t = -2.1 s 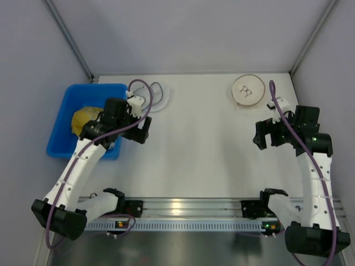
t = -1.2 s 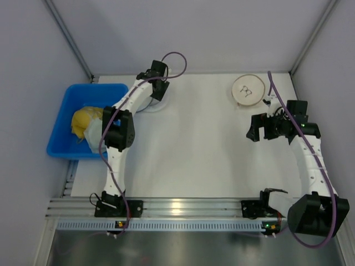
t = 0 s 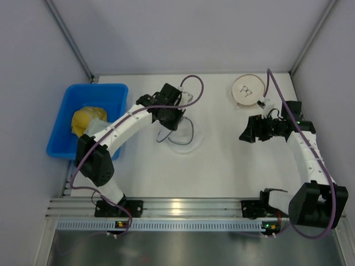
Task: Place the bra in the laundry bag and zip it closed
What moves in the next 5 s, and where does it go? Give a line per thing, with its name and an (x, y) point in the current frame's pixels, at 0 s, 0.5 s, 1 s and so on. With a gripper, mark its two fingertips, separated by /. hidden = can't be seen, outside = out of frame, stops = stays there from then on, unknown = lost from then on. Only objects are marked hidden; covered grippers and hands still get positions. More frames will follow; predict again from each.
white mesh laundry bag with grey zipper: (181, 135) (192, 139) (196, 141) (197, 142) (197, 142) (204, 137) (209, 129) (209, 130) (222, 129) (225, 130) (240, 125)
robot's left gripper: (175, 129)/(175, 129) (186, 129)/(186, 129) (194, 134)/(194, 134) (196, 137)/(196, 138) (194, 136)/(195, 136) (170, 92)/(186, 98) (162, 106)/(174, 109) (186, 137)/(197, 137) (186, 140)/(196, 139) (202, 138)/(203, 137) (212, 128)/(212, 128)
robot's right gripper: (239, 138)/(250, 135) (234, 132)/(246, 118) (210, 151)/(209, 133) (191, 156)/(184, 144) (182, 141)/(182, 141) (186, 119)/(186, 119) (225, 93)/(225, 93) (226, 105)/(226, 105) (248, 114)/(248, 114) (250, 121)/(250, 121) (273, 117)/(273, 117)

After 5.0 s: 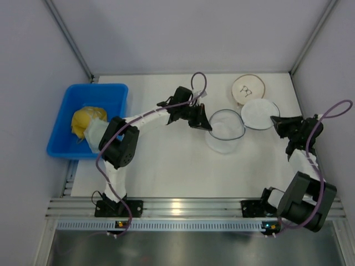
white mesh laundry bag with grey zipper: (241, 124) (244, 128) (253, 129) (251, 133) stops
pale green bra: (100, 136) (100, 136) (100, 136) (100, 136) (100, 136) (101, 136) (101, 136) (98, 120) (111, 98) (152, 109) (176, 151)
robot's left gripper: (211, 129)/(211, 129) (207, 129)/(210, 129) (202, 120)/(213, 121) (146, 86)/(162, 89) (93, 103)/(112, 103) (86, 122)/(101, 121) (95, 130)/(105, 130) (100, 126)/(100, 126) (100, 86)/(100, 86) (165, 104)/(165, 104) (176, 143)/(182, 151)
robot's right gripper: (273, 117)/(273, 117) (272, 125)/(272, 125) (287, 120)/(287, 121) (289, 117)/(293, 134) (287, 118)/(301, 129) (259, 107)/(277, 108) (255, 108)/(273, 109) (255, 108)/(272, 109) (246, 105)/(261, 104) (225, 108)/(237, 104) (227, 117)/(240, 112)

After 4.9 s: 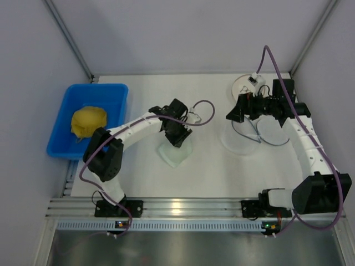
pale green bra: (175, 150) (178, 157) (179, 159) (179, 159) (179, 159) (175, 152) (159, 126) (173, 149) (177, 152) stops
robot's left gripper: (177, 142)/(180, 147) (166, 122)/(173, 127) (178, 138)/(183, 141) (182, 144)/(183, 145) (177, 143)/(181, 145) (177, 143)/(177, 143) (176, 122)/(176, 122) (192, 150)/(196, 155) (166, 144)/(171, 149) (169, 154)/(169, 154) (178, 142)/(179, 143)
robot's right gripper: (227, 116)/(239, 112) (229, 122)/(242, 117) (230, 122)/(243, 117) (230, 122)/(244, 117) (231, 123)/(244, 119) (231, 124)/(245, 119) (231, 124)/(244, 119) (230, 131)/(242, 127) (218, 139)/(226, 135) (215, 141)/(224, 136) (215, 140)/(223, 136)

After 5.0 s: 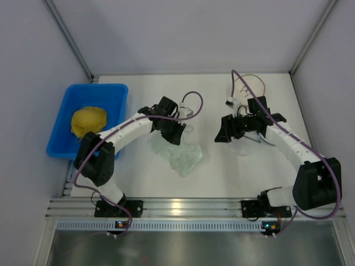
pale green bra: (177, 152) (177, 151) (177, 151) (177, 151) (177, 151) (177, 151) (177, 150) (176, 152) (173, 158) stops
robot's left gripper: (177, 143)/(179, 144) (175, 152)/(176, 153) (177, 144)/(177, 144) (182, 134)/(186, 137) (180, 127)/(184, 129) (181, 129)/(183, 131) (182, 131)/(182, 131) (180, 124)/(180, 124) (172, 138)/(176, 141) (146, 150)/(151, 152) (151, 150)/(155, 150)
robot's right gripper: (215, 140)/(223, 136) (215, 141)/(224, 137) (215, 141)/(224, 137) (215, 141)/(224, 137) (217, 142)/(225, 138) (218, 142)/(226, 138) (219, 142)/(227, 138) (218, 141)/(227, 137) (217, 141)/(226, 138) (214, 150)/(222, 147) (213, 151)/(221, 148)

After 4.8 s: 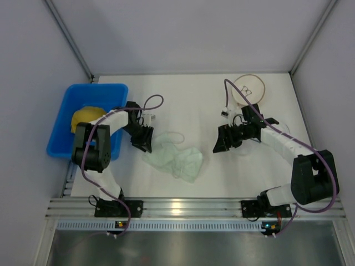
pale green bra: (173, 158) (177, 157) (177, 150) (181, 155) (184, 157) (183, 159) (178, 161) (179, 160) (179, 159) (190, 144) (238, 111)
robot's left gripper: (146, 151)/(151, 152) (154, 145)/(154, 145) (167, 134)/(167, 134) (172, 152)/(179, 160) (174, 153)/(180, 171) (170, 141)/(177, 149) (175, 157)/(177, 158) (176, 157)/(178, 157) (176, 156)/(178, 156) (165, 125)/(178, 131) (173, 99)/(187, 105)
robot's right gripper: (213, 151)/(221, 148) (214, 151)/(222, 147) (215, 149)/(224, 145) (220, 147)/(229, 144) (225, 133)/(234, 130) (217, 141)/(226, 138) (203, 152)/(213, 154) (188, 157)/(198, 160) (181, 159)/(182, 160) (187, 143)/(187, 143) (237, 108)/(237, 108)

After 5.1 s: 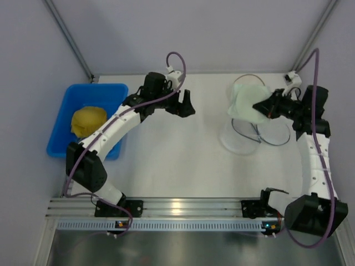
white mesh laundry bag with grey zipper: (253, 134) (253, 134) (252, 134) (242, 138) (233, 140) (227, 141) (221, 140) (221, 140) (221, 143) (219, 143) (226, 129)
pale green bra: (248, 104) (266, 114) (271, 117) (259, 120) (233, 131) (215, 141) (208, 142) (209, 139) (208, 141) (206, 141) (206, 129)
robot's left gripper: (181, 106)/(194, 112) (221, 130)/(232, 132) (238, 135)/(242, 134) (224, 139)/(224, 139) (219, 137)/(219, 137) (218, 137)/(218, 137) (207, 139)/(207, 139) (200, 145)/(200, 145) (199, 146)/(199, 146) (196, 145)/(196, 145) (191, 135)/(191, 135)
robot's right gripper: (253, 105)/(254, 105) (274, 121)/(274, 121) (277, 118)/(277, 118) (261, 122)/(261, 122) (235, 132)/(235, 132) (215, 144)/(215, 144) (206, 147)/(209, 147) (221, 133)/(231, 129) (251, 137)/(262, 136) (253, 141)/(253, 141) (260, 117)/(260, 117)

